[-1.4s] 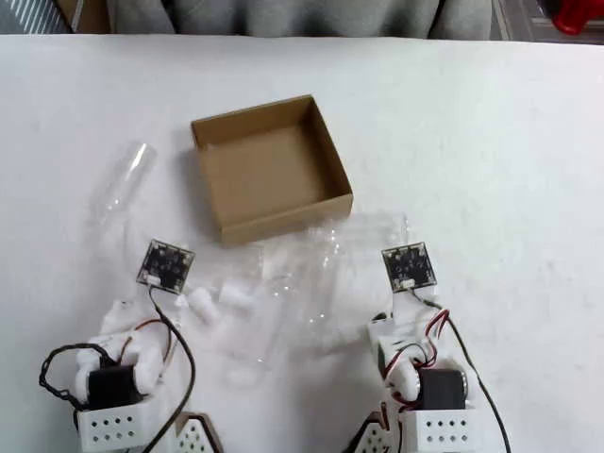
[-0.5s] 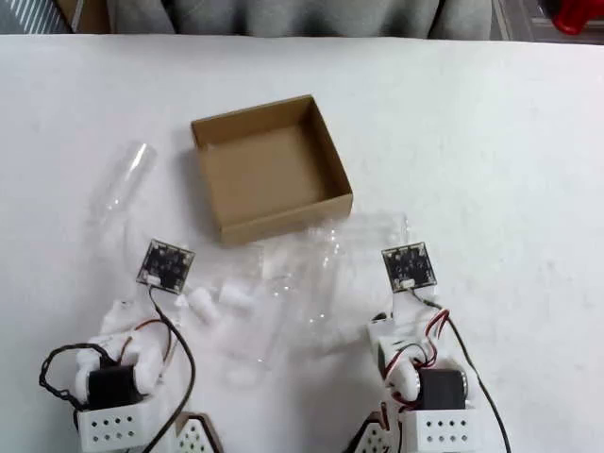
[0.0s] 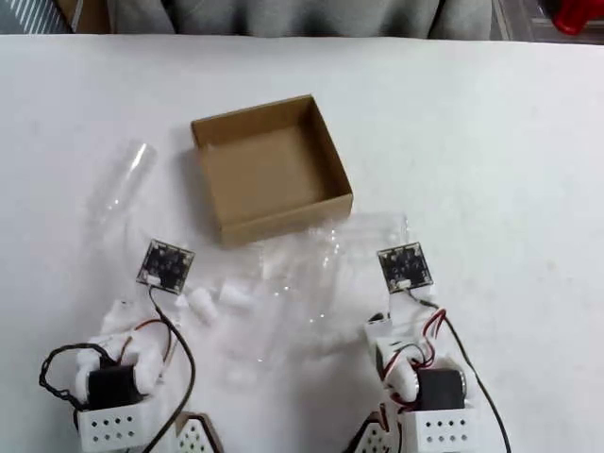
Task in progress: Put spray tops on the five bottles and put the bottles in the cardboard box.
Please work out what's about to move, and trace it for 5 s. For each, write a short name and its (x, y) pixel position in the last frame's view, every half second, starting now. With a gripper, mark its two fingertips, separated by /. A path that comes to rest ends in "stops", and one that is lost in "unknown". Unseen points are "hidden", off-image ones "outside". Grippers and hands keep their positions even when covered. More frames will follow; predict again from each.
left gripper: (166, 304)/(176, 308) (160, 300)/(170, 304) (154, 297)/(164, 300) (136, 292)/(145, 294) (101, 271)/(110, 272) (79, 256)/(88, 255) (50, 260)/(59, 256) (23, 257)/(31, 251) (8, 258)/(16, 252) (5, 261)/(12, 255) (5, 261)/(12, 255)
right gripper: (384, 302)/(394, 300) (388, 301)/(398, 299) (392, 301)/(402, 299) (394, 300)/(404, 298) (394, 300)/(404, 298) (410, 304)/(419, 303) (408, 301)/(417, 299) (364, 299)/(373, 293) (264, 294)/(274, 283) (201, 295)/(219, 276) (187, 304)/(211, 281)

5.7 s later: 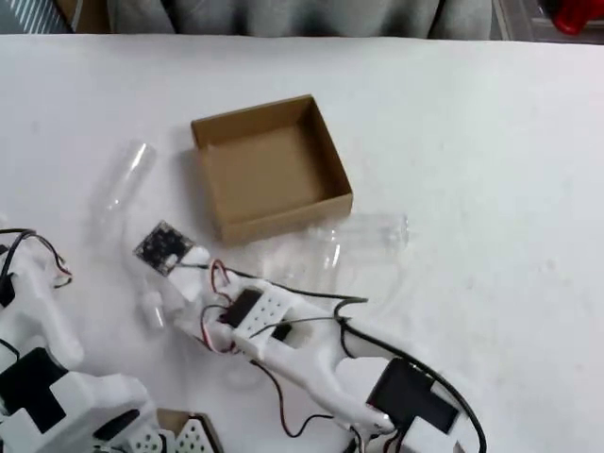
white spray top: (187, 285) hidden hidden hidden (485, 323) (501, 315) (520, 302) (523, 301) (517, 307) (516, 301) (513, 297)
clear plastic bottle: (322, 283) (329, 289) (334, 295) stops
clear plastic bottle: (217, 261) hidden hidden hidden (302, 245) stops
right gripper: (187, 310)/(208, 292) (200, 293)/(213, 280) (247, 285)/(259, 272) (361, 307)/(371, 295) (474, 330)/(484, 318) (513, 327)/(524, 317) (533, 315)/(546, 309) (537, 314)/(552, 309) (528, 323)/(547, 315) (534, 332)/(563, 317) (531, 330)/(560, 314)

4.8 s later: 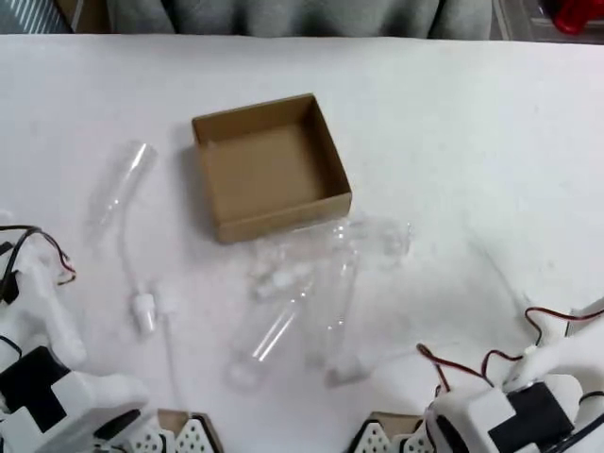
white spray top: (513, 297) (513, 297) (532, 304) (535, 299) (521, 283) (520, 278) (531, 287) hidden hidden hidden hidden
right gripper: (534, 334)/(566, 319) (526, 323)/(550, 308) (547, 323)/(563, 309) (555, 316)/(564, 303) (545, 301)/(554, 288) (543, 295)/(552, 282) (544, 291)/(555, 280) (552, 281)/(565, 272) (544, 269)/(558, 263) (525, 269)/(539, 265) (509, 283)/(524, 279)

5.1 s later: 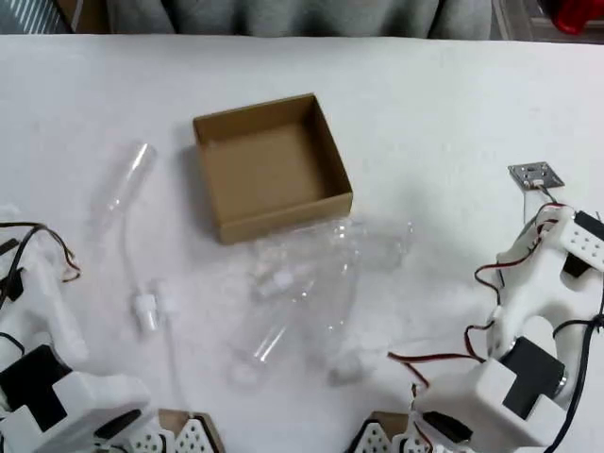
right gripper: (505, 287)/(520, 283) (465, 297)/(487, 283) (398, 331)/(409, 307) (361, 368)/(361, 339) (353, 377)/(349, 352) (355, 376)/(351, 359) (370, 361)/(370, 344) (433, 320)/(443, 309) (474, 298)/(489, 292) (478, 292)/(496, 287) (473, 287)/(496, 281)

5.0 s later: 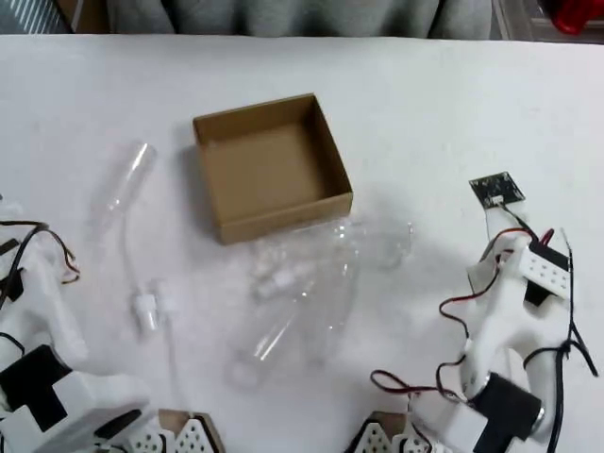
clear plastic bottle: (334, 298) (334, 298) hidden hidden (334, 298) (340, 305) (350, 317) stops
clear plastic bottle: (270, 332) (270, 332) (270, 332) (270, 332) (275, 334) (283, 342) (291, 349) stops
clear plastic bottle: (302, 245) (302, 245) (302, 245) (302, 245) (302, 245) (303, 247) (304, 253) (306, 261) stops
right gripper: (477, 288)/(499, 282) (428, 277)/(445, 264) (327, 291)/(333, 270) (282, 297)/(280, 273) (279, 296)/(273, 271) (284, 289)/(276, 269) (292, 273)/(288, 257) (307, 244)/(311, 228) (407, 244)/(420, 234) (445, 271)/(460, 266) (447, 280)/(463, 277)

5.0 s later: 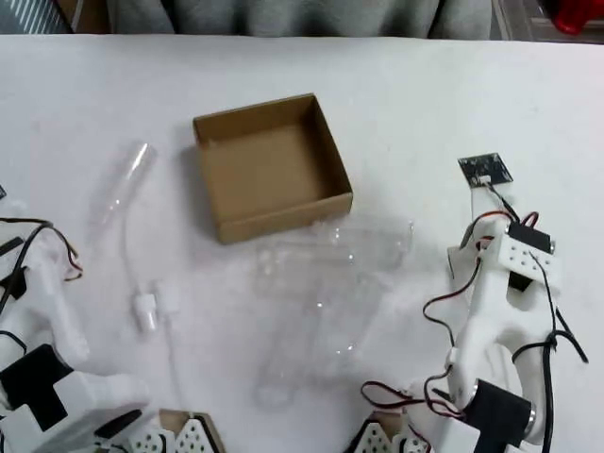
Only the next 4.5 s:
cardboard box: (272, 168) (272, 168) (272, 168) (272, 168) (272, 168) (274, 168) (290, 172) (298, 174) (301, 175) (304, 175)
clear plastic bottle: (365, 236) (365, 236) (365, 236) (365, 236) (365, 236) (367, 237) (380, 244) (386, 248) stops
right gripper: (447, 280)/(463, 277) (441, 247)/(463, 242) (386, 216)/(410, 209) (351, 191)/(374, 184) (337, 184)/(362, 179) (338, 190)/(360, 186) (356, 195)/(369, 193) (333, 203)/(344, 199) (282, 214)/(295, 205) (232, 225)/(247, 211)

